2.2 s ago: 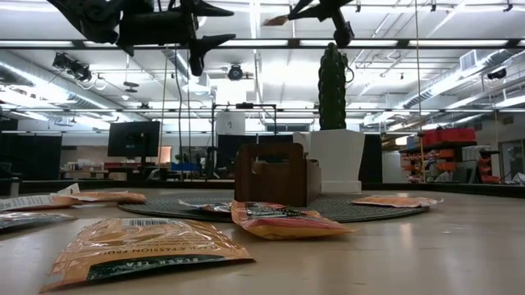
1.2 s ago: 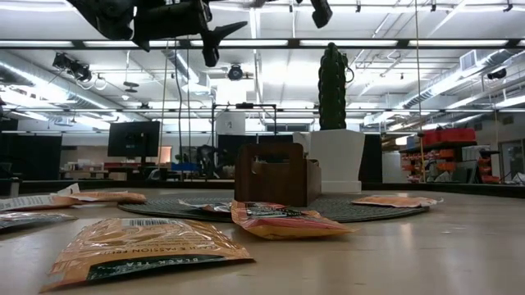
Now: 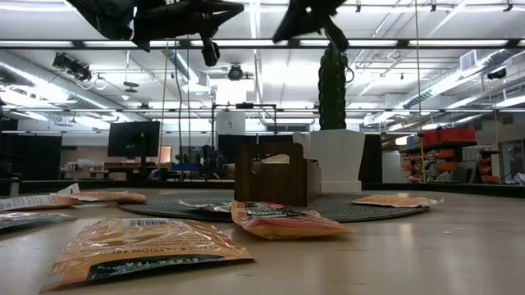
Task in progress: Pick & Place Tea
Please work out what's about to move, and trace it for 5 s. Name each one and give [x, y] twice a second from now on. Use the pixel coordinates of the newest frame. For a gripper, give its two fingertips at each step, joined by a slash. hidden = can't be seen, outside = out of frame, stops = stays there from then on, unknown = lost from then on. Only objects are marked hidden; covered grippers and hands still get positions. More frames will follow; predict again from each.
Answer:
orange tea packet: [275, 161] [275, 161] [275, 161] [275, 161] [275, 161] [273, 161] [270, 131] [264, 81] [259, 19] [253, 2] [246, 1]
robot's left gripper: [243, 9]/[242, 7] [239, 23]/[239, 21] [230, 41]/[229, 39] [229, 44]/[229, 42] [229, 44]/[229, 43] [229, 45]/[229, 43] [229, 45]/[229, 43] [231, 34]/[230, 27] [231, 20]/[227, 3] [236, 13]/outside [238, 12]/outside
robot's right gripper: [272, 43]/[273, 44] [277, 100]/[284, 107] [287, 134]/[288, 137] [283, 151]/[282, 155] [287, 156]/[286, 158] [290, 158]/[290, 158] [286, 127]/[286, 127] [277, 72]/[277, 72] [275, 10]/[275, 10] outside outside

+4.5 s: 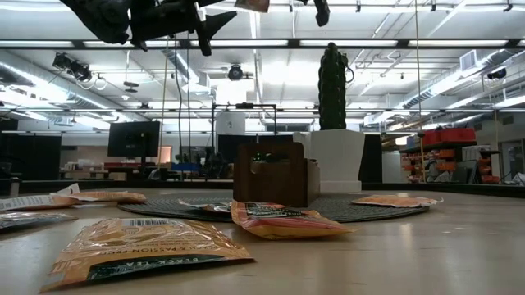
orange tea packet: [253, 2] [245, 1] [243, 5] [241, 10] [236, 21] [229, 39] [224, 53] [224, 57] [226, 55] [237, 51] [251, 34]
robot's left gripper: [236, 13]/outside [238, 11]/outside [237, 5]/[236, 1] [234, 10]/[234, 10] [227, 37]/[227, 37] [218, 42]/[218, 42] [208, 62]/[208, 62] [208, 61]/[208, 61] [208, 61]/[208, 61] [219, 74]/[218, 68] [221, 61]/[221, 53]
robot's right gripper: outside outside outside outside outside/[287, 1] outside/[270, 11] [234, 4]/[239, 19] [225, 32]/[231, 45] [227, 38]/[227, 39] [243, 35]/[243, 36] [259, 20]/[259, 20]

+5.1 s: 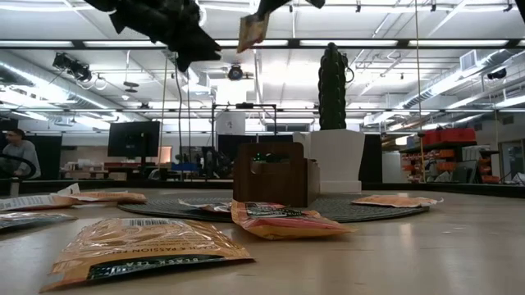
orange tea packet: [253, 32] [264, 35] [306, 98] [304, 137] [299, 159] [291, 161] [284, 164] stops
robot's left gripper: [220, 57]/[220, 48] [206, 39]/[207, 32] [204, 38]/[205, 30] [204, 38]/[205, 30] [204, 38]/[206, 30] [204, 38]/[206, 31] [204, 38]/[206, 31] [204, 40]/[205, 32] [202, 46]/[203, 37] [201, 33]/[201, 32] outside
robot's right gripper: [259, 16]/[259, 16] [280, 18]/[280, 18] [319, 81]/[319, 81] [319, 130]/[319, 130] [310, 144]/[310, 144] [304, 151]/[306, 152] [297, 141]/[307, 147] [297, 122]/[310, 130] [303, 94]/[315, 103] [328, 69]/[328, 70] [345, 50]/[345, 50]

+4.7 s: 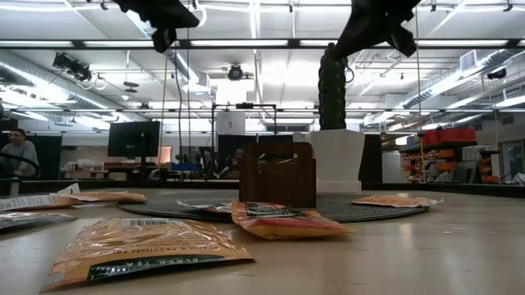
red and orange tea packet: hidden hidden hidden hidden hidden hidden hidden [3, 234] [39, 223] [94, 165] [225, 73]
robot's left gripper: [195, 24]/[195, 23] outside outside outside outside outside outside outside outside outside [171, 41]/[171, 40]
robot's right gripper: [333, 57]/[333, 57] [355, 54]/[355, 54] [366, 56]/[366, 57] [371, 61]/[371, 61] [372, 61]/[372, 61] [369, 56]/[369, 56] [369, 56]/[369, 56] [369, 56]/[369, 56] [366, 53]/[366, 53] [353, 31]/[353, 31] outside/[339, 1]

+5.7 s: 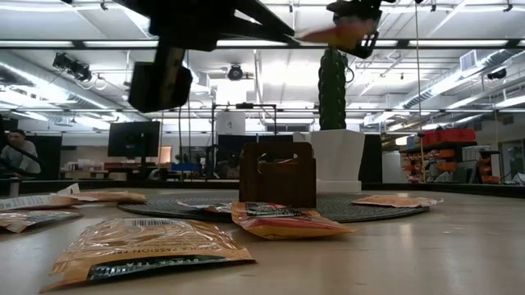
red and orange tea packet: [337, 34] [349, 50] [358, 29] [356, 28] [354, 27] [351, 27] [336, 34] [312, 60] [296, 108] [290, 142] [288, 155]
robot's left gripper: [281, 34]/[281, 34] [305, 41]/[305, 41] [313, 28]/[313, 28] [314, 29]/[315, 28] [318, 47]/[326, 25] [313, 69]/[320, 57] [270, 17]/[273, 11] [206, 2]/outside [185, 9]/[185, 5] [170, 16]/[170, 13] [170, 18]/[170, 15]
robot's right gripper: outside/[329, 9] outside/[333, 19] outside/[341, 44] [353, 15]/[352, 17] outside [360, 18]/[360, 18] [350, 19]/[350, 19] [321, 57]/[321, 57] [304, 99]/[304, 99] [300, 131]/[300, 131] [302, 141]/[302, 141]

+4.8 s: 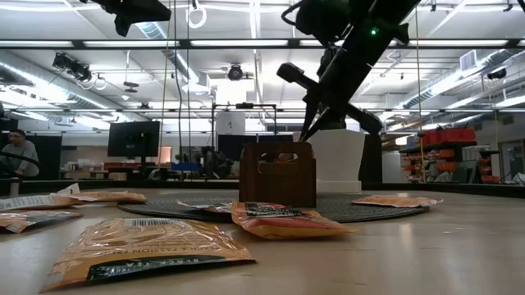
red and orange tea packet: [288, 154] [287, 158] [285, 161] [283, 164] [283, 164] [283, 164] [283, 164] hidden hidden hidden hidden
robot's left gripper: [170, 18]/[170, 15] [170, 18]/[170, 15] [170, 18]/[170, 15] [169, 20]/[170, 17] [181, 73]/[182, 69] [188, 105]/[190, 101] stops
robot's right gripper: [300, 139]/[300, 139] [301, 142]/[303, 143] [300, 142]/[309, 147] [298, 123]/[313, 132] [299, 116]/[314, 124] [286, 106]/[289, 109] [280, 118]/[280, 118] [276, 145]/[276, 145] [279, 167]/[279, 167] [291, 174]/[291, 174] [272, 143]/[272, 143]

